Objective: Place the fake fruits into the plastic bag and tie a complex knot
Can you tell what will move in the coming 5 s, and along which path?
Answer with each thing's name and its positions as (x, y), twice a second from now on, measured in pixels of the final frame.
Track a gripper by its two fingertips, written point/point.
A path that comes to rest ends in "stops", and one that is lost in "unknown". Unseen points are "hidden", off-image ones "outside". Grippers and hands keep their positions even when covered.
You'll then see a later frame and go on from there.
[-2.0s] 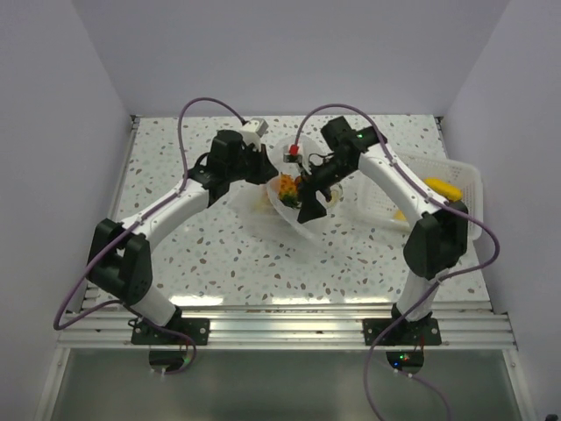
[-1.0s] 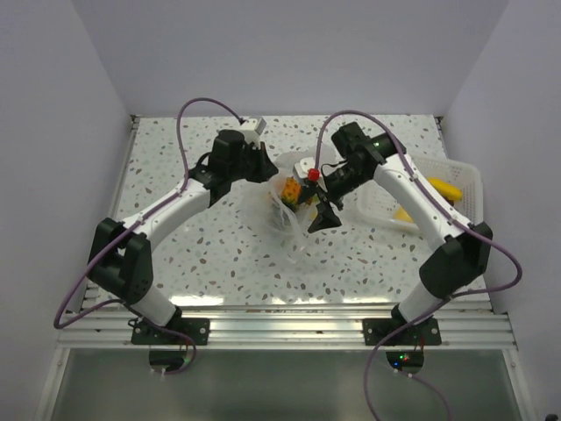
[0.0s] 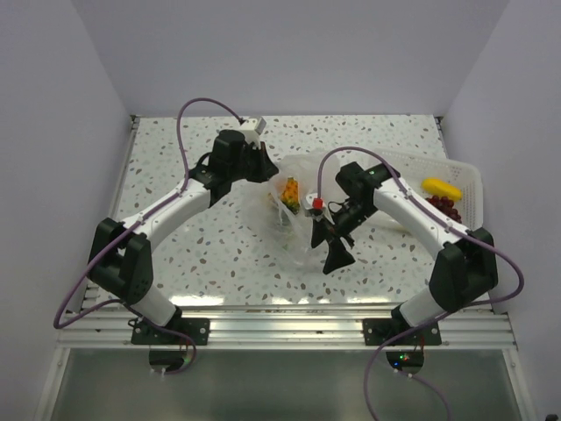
translucent plastic bag with lemon print: (294, 204) (294, 203) (293, 201) (289, 189) (284, 188) (287, 188) (288, 189) (288, 188) (288, 188) (287, 195) (285, 194)
toy pineapple: (284, 201) (285, 201) (287, 201) (282, 195) (276, 194) (276, 194) stops
brown kiwi: hidden hidden (312, 200) (300, 183) (296, 182) (295, 182) (295, 182) (294, 180) (290, 178) (292, 180) (294, 183)
robot's left gripper: (277, 169)/(277, 169) (278, 169)/(278, 169) (277, 168)/(277, 168) (268, 169)/(268, 169) (263, 166)/(263, 166) (263, 166)/(263, 166) (264, 169)/(264, 169) (266, 173)/(268, 173) (268, 134)/(281, 156) (302, 133)/(309, 158) (307, 139)/(307, 139)
robot's right gripper: (324, 271)/(312, 247) (329, 272)/(325, 251) (335, 272)/(335, 249) (321, 194)/(336, 177) (327, 228)/(326, 208) (351, 230)/(349, 206) (351, 214)/(361, 195) (328, 174)/(331, 170) (329, 151)/(329, 151) (326, 152)/(326, 152) (323, 161)/(323, 161)

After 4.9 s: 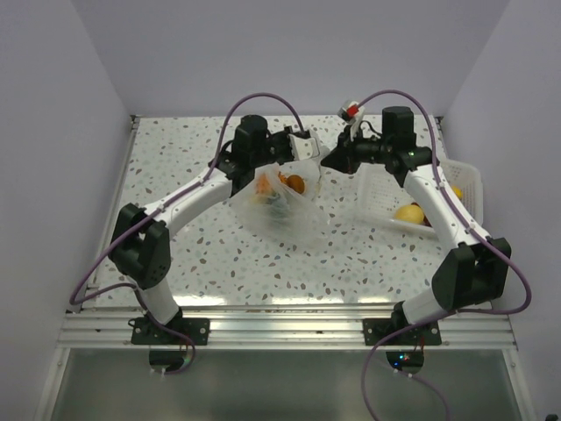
translucent plastic bag with lemon print: (282, 196) (296, 186) stops
brown kiwi: (295, 184) (286, 175) (286, 174) (286, 174) (286, 175) (286, 175) (286, 175) (286, 175) (286, 175) (286, 175) hidden
round yellow pear: (408, 214) (408, 214) (408, 214) (408, 214) (408, 214) (408, 214) (399, 206) (390, 177) (332, 164) (321, 175) (302, 163)
robot's left gripper: (307, 140)/(307, 140) (302, 140)/(303, 146) (293, 119)/(300, 143) (293, 133)/(293, 135) stops
robot's right gripper: (322, 162)/(323, 161) (331, 144)/(331, 143) (330, 140)/(330, 140) (340, 151)/(355, 138) (401, 190)/(420, 175) (398, 221)/(413, 205) (397, 218)/(410, 207) (389, 194)/(401, 186) (333, 173)/(342, 163) (321, 185)/(330, 175) (304, 160)/(316, 153)

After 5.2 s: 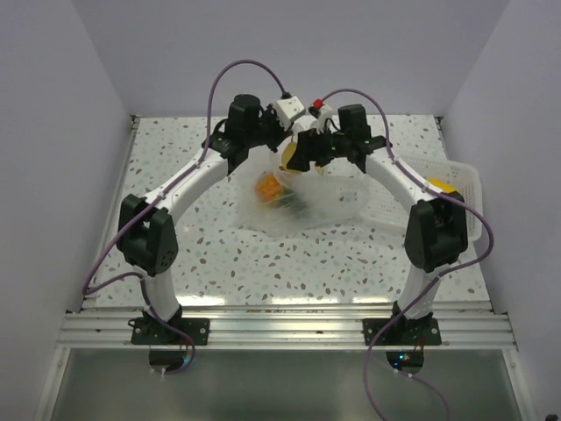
round yellow pear: (293, 157) (294, 173) (302, 177) stops
long yellow mango: (440, 189) (440, 189) (440, 189) (440, 189) (440, 189) (440, 189) (438, 189) (435, 174) (422, 183) (419, 185) (418, 186)
robot's right gripper: (288, 166)/(304, 159) (291, 174)/(309, 165) (323, 201)/(336, 188) (387, 195)/(401, 178) (435, 184)/(455, 174) (438, 191)/(456, 182) (436, 196)/(450, 188) (442, 159)/(447, 156) (411, 169)/(424, 158) (425, 183)/(437, 169) (418, 191)/(427, 177)

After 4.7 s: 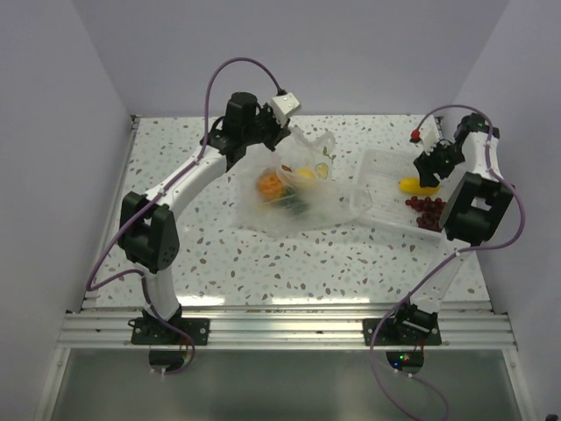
long yellow mango: (419, 185) (417, 187) (394, 179) (355, 163) (322, 155) (302, 153) (299, 162) (306, 178) (311, 192) stops
robot's right gripper: (421, 186)/(431, 173) (414, 197)/(423, 183) (416, 187)/(421, 179) (374, 155)/(379, 143) (324, 168)/(327, 156) (301, 160)/(307, 150) (288, 159)/(305, 143) (311, 202)/(319, 178) (400, 173)/(419, 156) (425, 206)/(445, 190) (425, 219)/(436, 209)

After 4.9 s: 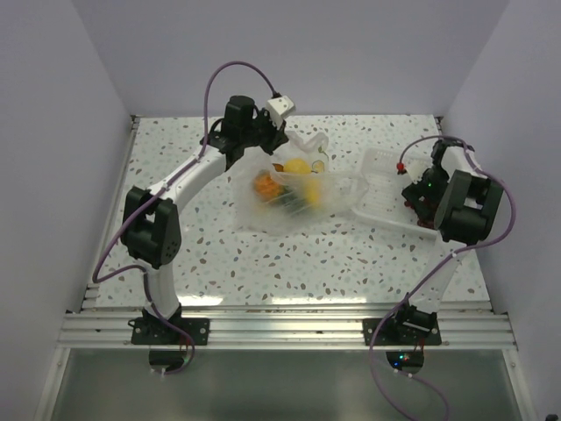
toy pineapple: (278, 192) (278, 192) (278, 192) (278, 192) (277, 193) (277, 193) (272, 193) (269, 194) (266, 194) stops
bunch of red grapes: (430, 211) (427, 191) (414, 154) (387, 152) (355, 158) (324, 165) (300, 178) (293, 169) (290, 182) (290, 186) (290, 187)
robot's right gripper: (423, 221)/(439, 207) (425, 186)/(431, 182) (417, 151)/(424, 148) (369, 111)/(375, 110) (349, 143)/(352, 146) (328, 153)/(330, 158) (299, 177)/(301, 181) (287, 162)/(291, 165) (283, 177)/(300, 181) (300, 187)/(316, 184) (319, 157)/(334, 138)

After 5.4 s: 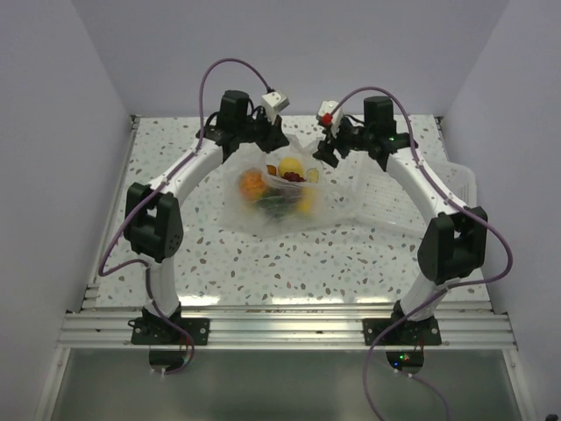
translucent plastic bag with lemon print: (286, 189) (286, 188) (286, 185) (286, 184) (285, 183) (285, 182) (280, 164) (272, 161) (267, 178) (265, 185) (265, 199)
toy pineapple: (265, 193) (265, 193) hidden hidden hidden (266, 191) (263, 179) (257, 176) (251, 186) stops
round yellow pear: (290, 168) (290, 168) (291, 168) (291, 168) (291, 168) (290, 168) hidden (312, 168) (309, 175) (305, 177) (303, 182)
long yellow mango: (306, 199) (306, 199) hidden hidden hidden hidden (308, 189) (307, 187) (304, 198) (302, 203) (301, 207)
bunch of red grapes: (290, 187) (290, 187) (290, 187) (290, 187) (291, 186) (292, 186) hidden (283, 180) (276, 195) (276, 201) (274, 213)
robot's left gripper: (288, 141)/(289, 142) (285, 139)/(291, 147) (305, 159)/(307, 180) (343, 199)/(339, 212) (350, 188)/(346, 205) (354, 188)/(353, 191) (263, 97)/(263, 97) (192, 87)/(192, 87) (198, 127)/(198, 127) (180, 167)/(180, 167) (187, 186)/(187, 186)
robot's right gripper: (314, 155)/(322, 133) (318, 137)/(318, 137) (316, 141)/(316, 141) (317, 150)/(317, 150) (317, 150)/(317, 150) (318, 150)/(318, 150) (339, 99)/(339, 98) (356, 78)/(356, 78) (335, 137)/(336, 136) (341, 175)/(341, 174) (337, 218)/(337, 218)

